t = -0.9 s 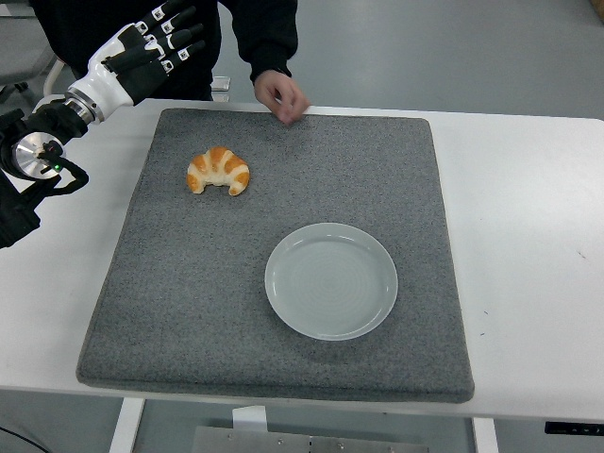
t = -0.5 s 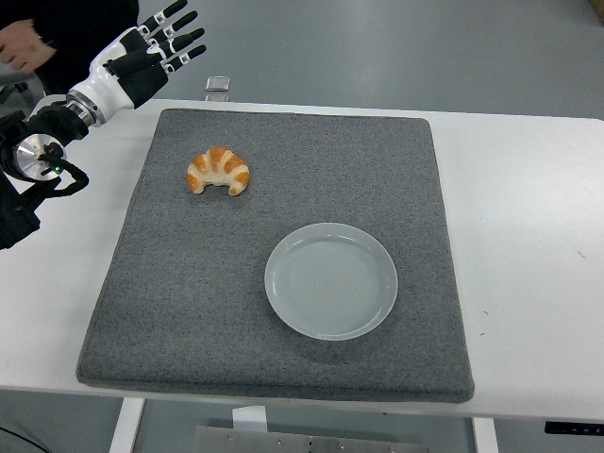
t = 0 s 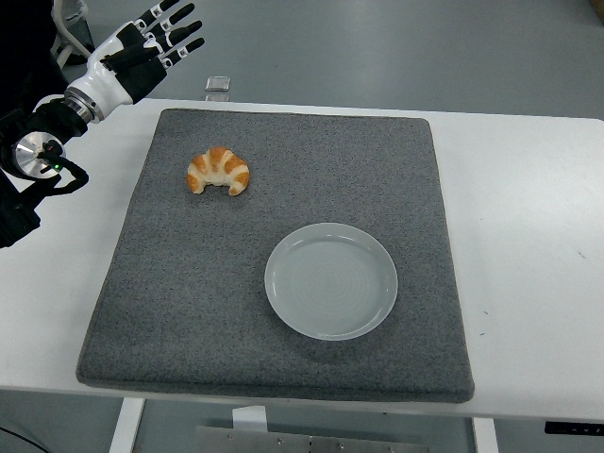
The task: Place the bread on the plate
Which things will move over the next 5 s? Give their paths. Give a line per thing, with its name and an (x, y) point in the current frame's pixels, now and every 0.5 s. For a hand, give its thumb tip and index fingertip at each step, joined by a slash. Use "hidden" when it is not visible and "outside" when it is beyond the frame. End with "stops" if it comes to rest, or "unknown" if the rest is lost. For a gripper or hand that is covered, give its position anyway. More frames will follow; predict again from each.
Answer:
croissant: (218, 171) (218, 171) (218, 171) (218, 171) (218, 171) (218, 171) (220, 170) (223, 166) (193, 134) hidden hidden
black and white robot hand: (201, 25)/(181, 0) (203, 26)/(183, 0) (217, 53)/(209, 2) (218, 121)/(244, 49) (219, 171)/(247, 103) (229, 187)/(248, 122) (233, 189)/(252, 138) (236, 178)/(251, 147) (207, 143)/(220, 120) outside outside

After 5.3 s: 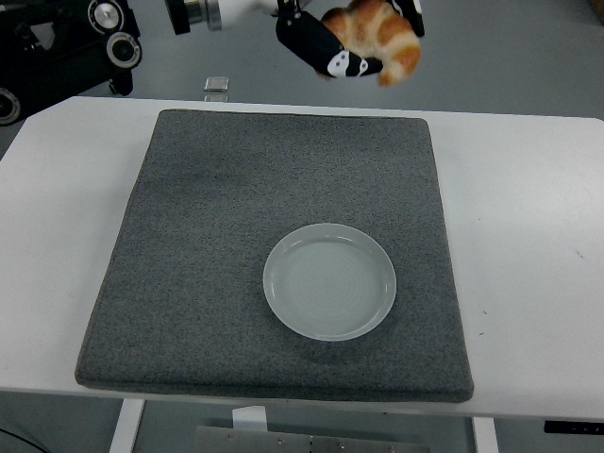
croissant: (368, 40) (314, 192) (327, 249) (328, 269) (327, 273) (327, 263) stops
black and white robot hand: (381, 66)/(421, 35) (321, 213)/(353, 195) (335, 267)/(364, 250) (337, 287)/(364, 270) (336, 291)/(365, 270) (339, 275)/(376, 234) (347, 211)/(379, 134) (278, 66)/(278, 23) (190, 18)/(173, 1) (165, 15)/(139, 0) (165, 20)/(140, 0)

